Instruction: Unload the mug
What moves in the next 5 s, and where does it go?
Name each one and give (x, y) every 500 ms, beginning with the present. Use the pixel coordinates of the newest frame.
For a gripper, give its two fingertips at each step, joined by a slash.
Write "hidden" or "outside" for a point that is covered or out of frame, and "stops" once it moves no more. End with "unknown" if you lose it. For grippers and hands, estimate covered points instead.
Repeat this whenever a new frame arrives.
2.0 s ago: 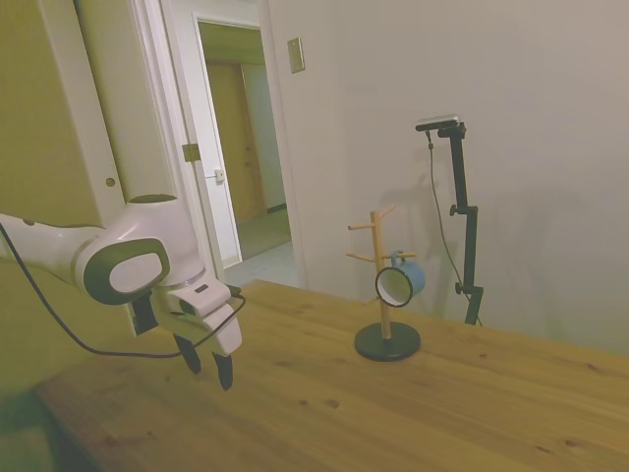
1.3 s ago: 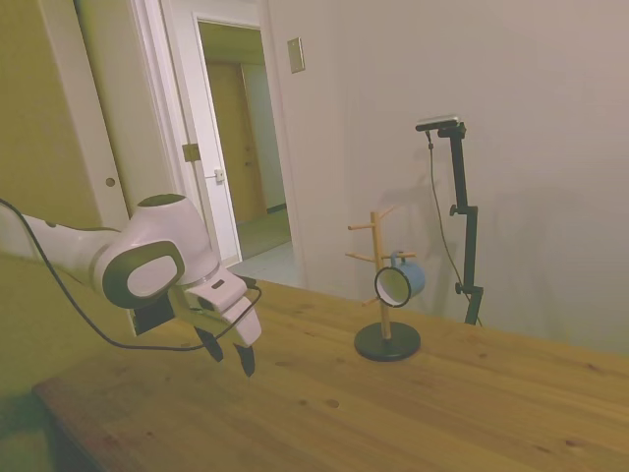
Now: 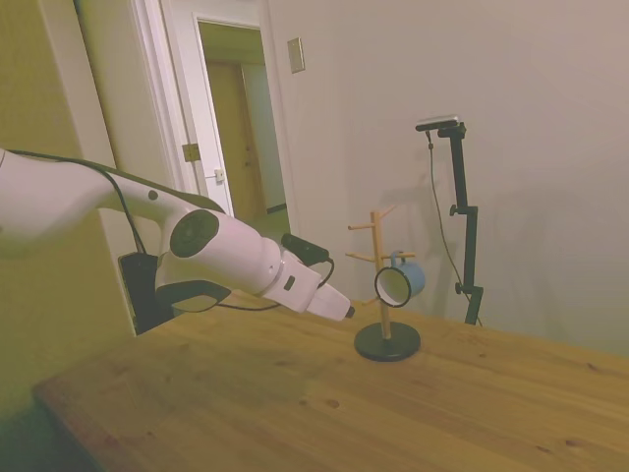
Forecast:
gripper: (349, 315)/(319, 299) (388, 304)/(357, 286) (414, 318)/(382, 298) (423, 320)/(391, 300) (423, 323)/(390, 304) (422, 307)/(389, 290) (430, 299)/(397, 284) (432, 287)/(401, 274) (435, 285)/(404, 273) (429, 282)/(410, 275) (424, 279)/(418, 277)

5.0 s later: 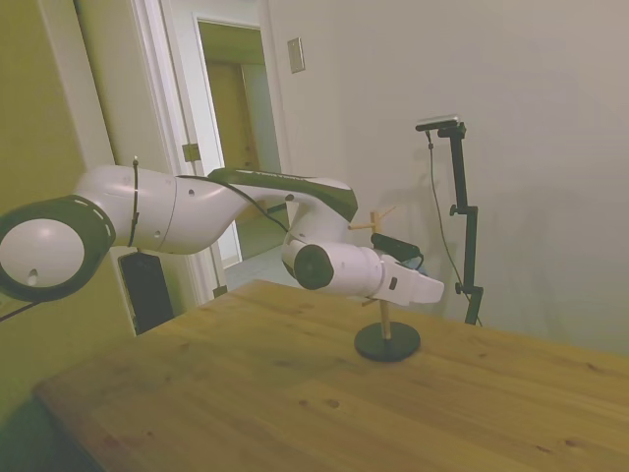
blue enamel mug: (403, 278) (406, 279) (422, 285) (414, 311) (395, 334) (357, 347) (320, 359) (292, 384) (276, 396) (281, 414) (270, 419)
gripper: (424, 279)/(419, 277) (422, 279)/(422, 279) (440, 283)/(440, 283) (454, 311)/(454, 311) (398, 350)/(398, 350) (345, 387)/(345, 387) (323, 374)/(323, 374) (311, 399)/(311, 399) (296, 417)/(296, 417) (305, 430)/(305, 430) (279, 399)/(274, 397)

